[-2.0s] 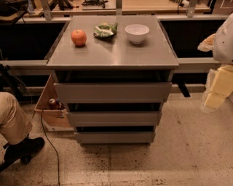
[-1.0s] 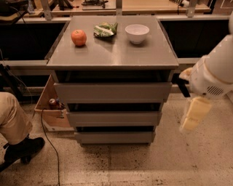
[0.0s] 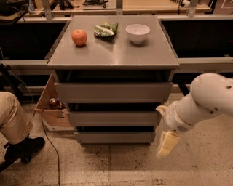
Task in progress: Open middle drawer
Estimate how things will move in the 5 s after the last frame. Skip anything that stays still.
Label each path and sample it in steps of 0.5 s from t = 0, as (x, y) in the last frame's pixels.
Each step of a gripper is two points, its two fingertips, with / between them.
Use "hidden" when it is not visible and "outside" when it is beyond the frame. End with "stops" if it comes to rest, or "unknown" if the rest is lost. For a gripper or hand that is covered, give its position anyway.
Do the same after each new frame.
robot gripper: (157, 109)/(159, 157) (150, 116)/(152, 162) (145, 119)/(146, 162) (140, 120)/(140, 161) (135, 119)/(134, 157) (131, 117)/(129, 153) (129, 113)/(127, 147) (131, 113)/(126, 147) (132, 114)/(125, 146) (133, 110)/(124, 141) (135, 106)/(125, 135)

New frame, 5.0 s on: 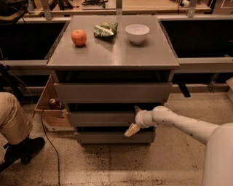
gray drawer: (114, 116) (114, 116) (114, 116) (114, 118) (113, 120) (113, 121) (114, 122) (114, 124) (114, 128) (114, 130) (114, 130)
robot gripper: (135, 106)/(125, 135) (134, 106)/(124, 134) (132, 107)/(123, 133) (130, 112)/(123, 129) (127, 117)/(124, 126) (126, 118)/(122, 137) (126, 119)/(121, 150) (123, 124)/(118, 147) (120, 130)/(117, 146) (119, 132)/(117, 150) (119, 130)/(118, 154)

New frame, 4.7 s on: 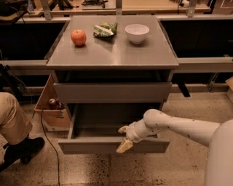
robot gripper: (119, 131)/(117, 151) (119, 130)/(118, 155) (118, 133)/(118, 151) (117, 138)/(117, 145) (118, 140)/(118, 145) (123, 133)/(125, 148) (129, 124)/(132, 149) (134, 123)/(135, 144) (137, 128)/(137, 138) (138, 133)/(139, 135) (135, 135)/(136, 137)

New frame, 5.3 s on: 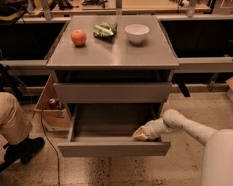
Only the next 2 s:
gray drawer: (114, 132) (114, 133) (114, 136) (114, 140) (114, 143)
robot gripper: (133, 136)/(133, 137) (129, 138)/(130, 140) (126, 144)/(127, 146) (126, 150)/(126, 152) (126, 153)/(127, 156)

